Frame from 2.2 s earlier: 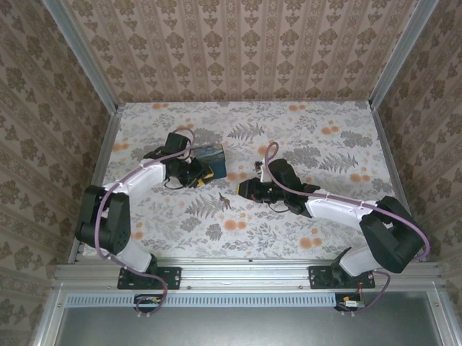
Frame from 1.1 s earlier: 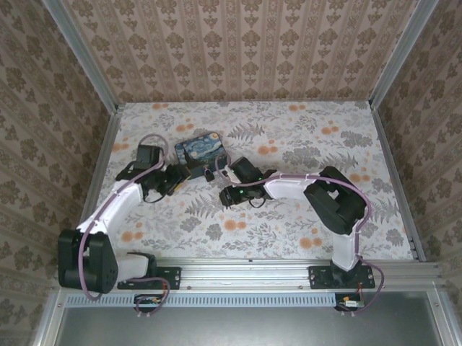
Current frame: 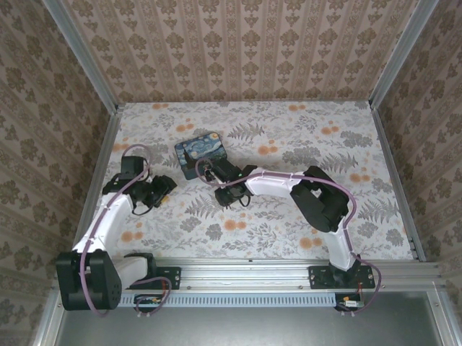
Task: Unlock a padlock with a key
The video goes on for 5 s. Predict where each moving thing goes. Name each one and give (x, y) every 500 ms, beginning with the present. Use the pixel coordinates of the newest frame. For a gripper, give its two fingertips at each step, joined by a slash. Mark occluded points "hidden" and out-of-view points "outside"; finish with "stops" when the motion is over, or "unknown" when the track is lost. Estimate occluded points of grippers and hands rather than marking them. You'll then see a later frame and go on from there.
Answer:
small keys on a ring: (226, 202) (225, 203) (240, 193) (234, 191) (231, 191) (229, 191) (229, 190) (235, 181) (242, 175) (241, 174) (239, 171)
robot's left gripper: (167, 194)/(174, 186) (167, 194)/(174, 186) (210, 195)/(214, 192) (224, 188)/(227, 184) (222, 189)/(226, 184) (226, 189)/(229, 186) (228, 189)/(228, 189) (234, 178)/(234, 179) (242, 172)/(242, 172) (242, 170)/(242, 170) (232, 162)/(237, 168)
robot's right gripper: (219, 198)/(225, 194) (220, 194)/(221, 193) (237, 187)/(238, 187) (234, 187)/(234, 187) (232, 187)/(233, 187) (230, 186)/(230, 186) (229, 185)/(234, 185) (248, 170)/(254, 174) (245, 166)/(249, 174) (243, 168)/(243, 168) (252, 166)/(252, 166)

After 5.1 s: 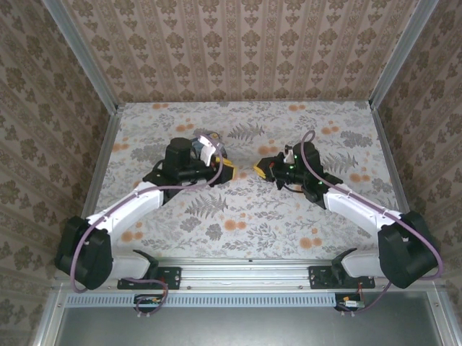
small keys on a ring: (238, 171) (246, 161) (245, 163) (245, 169) (244, 181) (241, 187) (239, 186) (239, 187) (240, 186) (242, 184) (243, 182)
robot's left gripper: (232, 163)/(237, 167) (239, 166)/(243, 162) (241, 166)/(243, 163) (240, 166)/(240, 166) (239, 184)/(240, 184) (237, 185)/(237, 185) (236, 184)/(236, 184) (236, 184)/(236, 183) (217, 171)/(218, 169) (208, 176)/(213, 173) (202, 184)/(213, 180)
robot's right gripper: (254, 164)/(254, 164) (252, 158)/(252, 159) (248, 159)/(248, 160) (245, 160)/(247, 164) (249, 166)/(252, 167) (243, 181)/(245, 180) (241, 182)/(241, 182) (240, 182)/(240, 182) (241, 186)/(241, 186) (243, 183)/(243, 183) (246, 179)/(247, 179)

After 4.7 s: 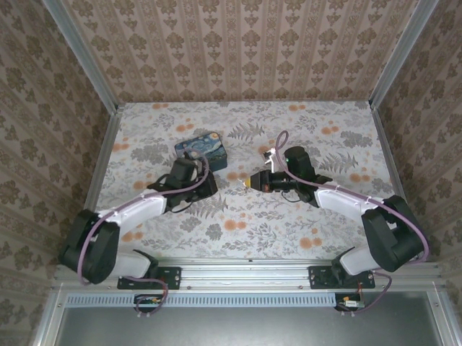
blue painted tin box: (201, 156) (201, 156) (201, 154) (202, 152) (211, 161) (213, 161) (211, 161) (209, 161) (208, 164) (206, 165) (204, 167)
small dark padlock: hidden hidden hidden (206, 166) (214, 169) (217, 168) (215, 167) (214, 167) (212, 170) (210, 172) (208, 174)
small keys on a ring: (243, 183) (243, 182) (243, 185) (232, 192) (227, 181) (225, 174) (223, 173) (221, 174) (219, 176) (216, 177) (214, 178)
robot's left gripper: (207, 188)/(215, 185) (203, 180)/(215, 174) (207, 173)/(213, 170) (208, 168)/(213, 164) (217, 170)/(221, 164) (220, 169)/(223, 163) (218, 167)/(221, 161) (217, 167)/(220, 161) (215, 172)/(218, 166) stops
robot's right gripper: (245, 180)/(246, 180) (246, 180)/(247, 180) (246, 182)/(247, 182) (235, 192)/(235, 192) (228, 177)/(228, 177) (230, 171)/(230, 171) (226, 171)/(227, 171) (223, 173)/(223, 173) (223, 173)/(223, 173) (220, 174)/(221, 174) (214, 169)/(214, 169)

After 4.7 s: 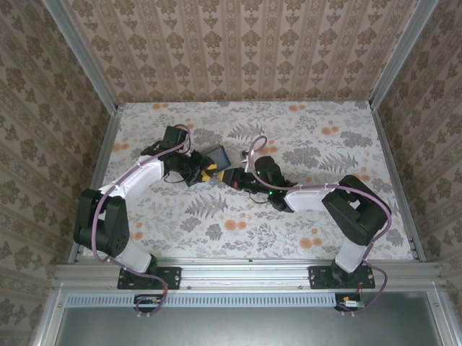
robot's right gripper: (219, 173)/(219, 173) (217, 170)/(221, 171) (219, 188)/(225, 179) (216, 184)/(219, 175) (209, 181)/(211, 175) (210, 183)/(213, 175) (213, 179)/(214, 176) (212, 180)/(214, 175) (210, 181)/(214, 173) (210, 178)/(212, 174) (211, 176)/(211, 176)

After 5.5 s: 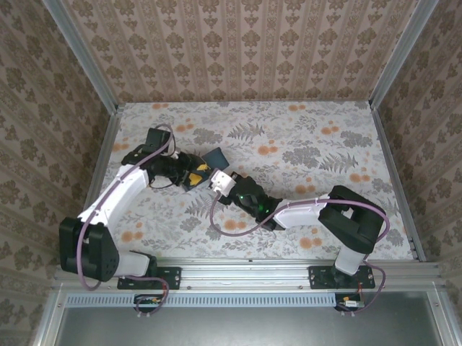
blue painted tin box: (203, 169) (203, 167) (206, 165) (207, 166) (208, 164) (209, 164) (210, 163) (210, 163) (210, 164) stops
small dark padlock: (204, 171) (209, 165) (212, 160) (212, 159) (212, 158) (212, 157) (212, 157) (212, 156) (212, 158) (212, 159) hidden
small keys on a ring: (211, 177) (216, 172) (219, 165) (219, 165) (222, 166) (222, 166) (221, 165) (221, 165) (220, 164) hidden hidden
robot's left gripper: (202, 176)/(206, 166) (178, 159)/(187, 152) (181, 161)/(192, 158) (190, 162)/(199, 160) (192, 161)/(200, 160) (193, 161)/(199, 159) (194, 161)/(200, 159) (195, 160)/(200, 159) (197, 163)/(201, 161) (198, 166)/(203, 163) (197, 167)/(202, 165)
robot's right gripper: (214, 174)/(215, 174) (220, 169)/(220, 169) (225, 158)/(225, 158) (218, 159)/(223, 158) (216, 151)/(222, 150) (221, 155)/(228, 153) (218, 152)/(221, 152) (218, 155)/(219, 155) (216, 157)/(218, 157) (216, 159)/(218, 159) (213, 162)/(218, 160)

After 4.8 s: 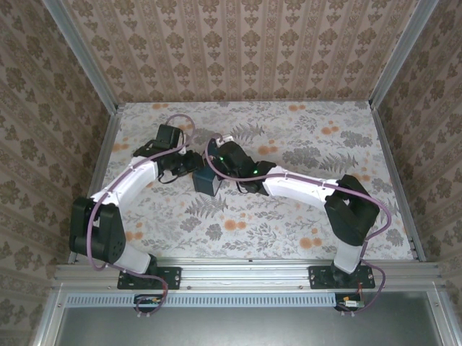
blue painted tin box: (209, 167) (208, 168) (208, 168) (209, 169) (213, 171) (212, 170) (209, 169) (208, 167) (193, 160) (191, 157) (190, 155)
robot's left gripper: (198, 166)/(203, 164) (196, 167)/(201, 164) (195, 168)/(201, 165) (195, 170)/(199, 167) (206, 173)/(210, 171) (202, 172)/(207, 169) (199, 168)/(207, 164) (197, 166)/(204, 162) (202, 160)/(209, 157) (180, 156)/(189, 152) (175, 150)/(181, 146)
robot's right gripper: (216, 160)/(218, 159) (215, 161)/(217, 160) (216, 166)/(218, 165) (217, 166)/(219, 165) (215, 165)/(217, 165) (224, 150)/(226, 150) (265, 174)/(272, 176) (218, 167)/(224, 167) (200, 167)/(205, 168) (209, 174)/(214, 174) (197, 160)/(201, 161)

